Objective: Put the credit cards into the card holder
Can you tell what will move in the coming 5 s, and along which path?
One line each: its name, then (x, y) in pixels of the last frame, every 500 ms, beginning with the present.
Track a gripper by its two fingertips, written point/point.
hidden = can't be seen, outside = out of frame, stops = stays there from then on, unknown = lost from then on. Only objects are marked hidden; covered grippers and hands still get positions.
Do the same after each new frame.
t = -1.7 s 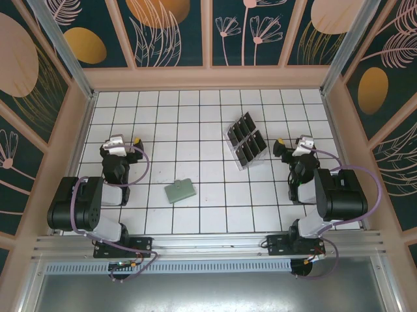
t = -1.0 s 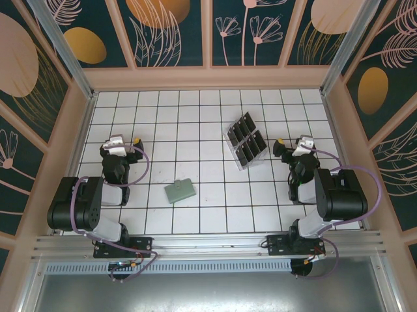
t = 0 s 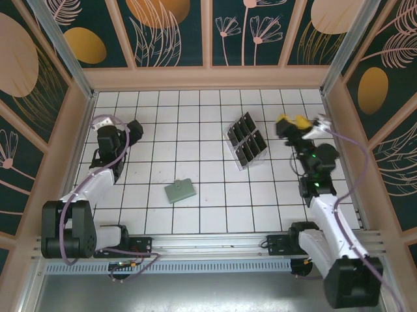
green card holder wallet: (180, 190) (179, 187) (178, 184) (180, 177) (188, 165) (188, 165) (187, 167) (182, 172) (184, 173) (191, 172) (193, 172)
robot's left gripper: (116, 134)/(134, 123) (122, 145)/(139, 132) (122, 138)/(138, 124) (124, 138)/(140, 124) (128, 138)/(143, 124) (130, 141)/(145, 128) (131, 142)/(146, 129) (132, 143)/(146, 129) (132, 143)/(147, 129) (133, 143)/(147, 130) (141, 144)/(156, 132)
robot's right gripper: (281, 115)/(295, 116) (187, 183)/(199, 172) (177, 197)/(185, 179) (178, 176)/(189, 165) (181, 159)/(196, 156) (187, 150)/(202, 148) (183, 166)/(194, 164) (177, 176)/(192, 170) (174, 171)/(188, 164) (185, 166)/(200, 163) (185, 153)/(206, 151)

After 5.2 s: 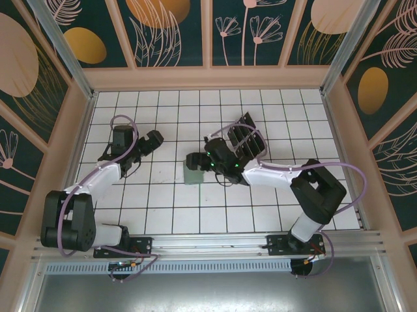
green card holder wallet: (193, 172) (193, 172) (193, 172) (193, 172) (194, 172) (197, 171) (201, 172) stops
robot's left gripper: (143, 149)/(159, 137) (148, 154)/(162, 141) (149, 155)/(164, 143) (151, 157)/(166, 147) (151, 158)/(167, 148) (151, 159)/(167, 148) (163, 163)/(181, 156) (169, 165)/(188, 160) (171, 164)/(191, 161) stops
robot's right gripper: (190, 158)/(209, 157) (197, 161)/(213, 161) (194, 164)/(204, 163) (192, 167)/(203, 165) (191, 169)/(202, 166) (197, 169)/(200, 168) (203, 168)/(203, 168) (202, 168)/(202, 168) (202, 169)/(202, 169) (207, 168)/(207, 168) (211, 167)/(216, 168)

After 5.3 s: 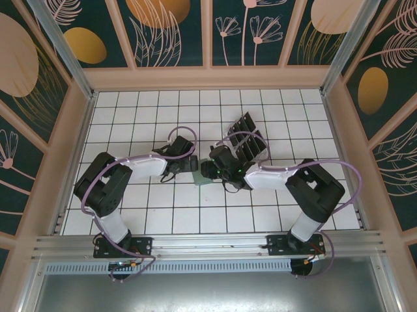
robot's left gripper: (171, 165)/(191, 163) (171, 165)/(191, 163) (171, 165)/(191, 163) (171, 165)/(191, 164) (171, 165)/(191, 163) (171, 165)/(191, 163) (171, 165)/(191, 163) (171, 164)/(190, 163) (175, 152)/(196, 152) (182, 160)/(202, 157) (186, 158)/(206, 155)
robot's right gripper: (204, 167)/(213, 167) (203, 169)/(211, 168) (206, 168)/(207, 168) (219, 165)/(219, 165) (203, 167)/(211, 165) (204, 167)/(210, 165) (208, 163)/(208, 163) (218, 159)/(218, 159) (216, 161)/(216, 161) stops

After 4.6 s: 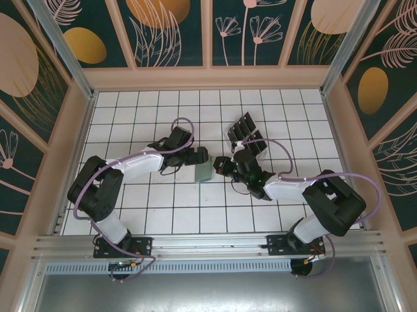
robot's left gripper: (183, 159)/(204, 156) (186, 159)/(206, 155) (186, 160)/(206, 157) (189, 156)/(208, 152) (189, 157)/(209, 154) (183, 156)/(204, 152) (180, 151)/(201, 148) (183, 153)/(203, 150) (180, 158)/(201, 155) (175, 159)/(196, 157) (177, 155)/(199, 152)

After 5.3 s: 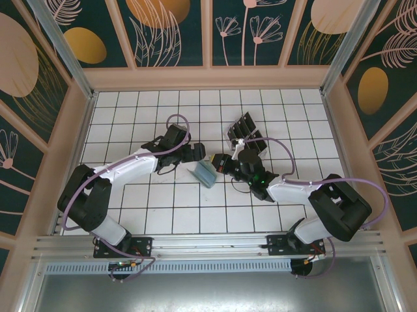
robot's left gripper: (180, 155)/(201, 151) (176, 170)/(196, 166) (175, 169)/(196, 165) (176, 166)/(196, 162) (175, 165)/(196, 161) (174, 166)/(194, 162) (167, 172)/(188, 169) (166, 172)/(187, 168) (165, 171)/(186, 168) (160, 161)/(182, 158) (164, 150)/(186, 147)
robot's right gripper: (213, 157)/(213, 157) (219, 158)/(219, 158) (224, 166)/(224, 166) (226, 170)/(226, 170) (225, 172)/(225, 172) (225, 172)/(225, 172) (225, 170)/(228, 171) (211, 164)/(215, 165) (203, 177)/(207, 178) (199, 167)/(202, 168) (200, 159)/(205, 160)

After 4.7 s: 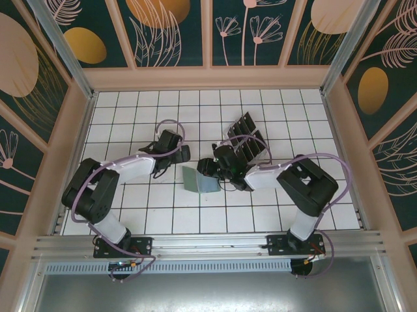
robot's left gripper: (163, 155)/(184, 152) (166, 155)/(188, 152) (161, 176)/(183, 173) (158, 179)/(180, 176) (158, 179)/(180, 176) (158, 178)/(180, 175) (154, 169)/(176, 163) (150, 163)/(171, 155) (161, 163)/(183, 159) (163, 170)/(185, 168) (161, 176)/(183, 175)
robot's right gripper: (199, 165)/(202, 166) (203, 163)/(208, 163) (206, 172)/(212, 172) (207, 176)/(214, 176) (206, 178)/(213, 178) (202, 178)/(208, 179) (191, 176)/(198, 176) (183, 179)/(190, 179) (191, 167)/(198, 167) (205, 174)/(212, 175) (206, 178)/(213, 179)

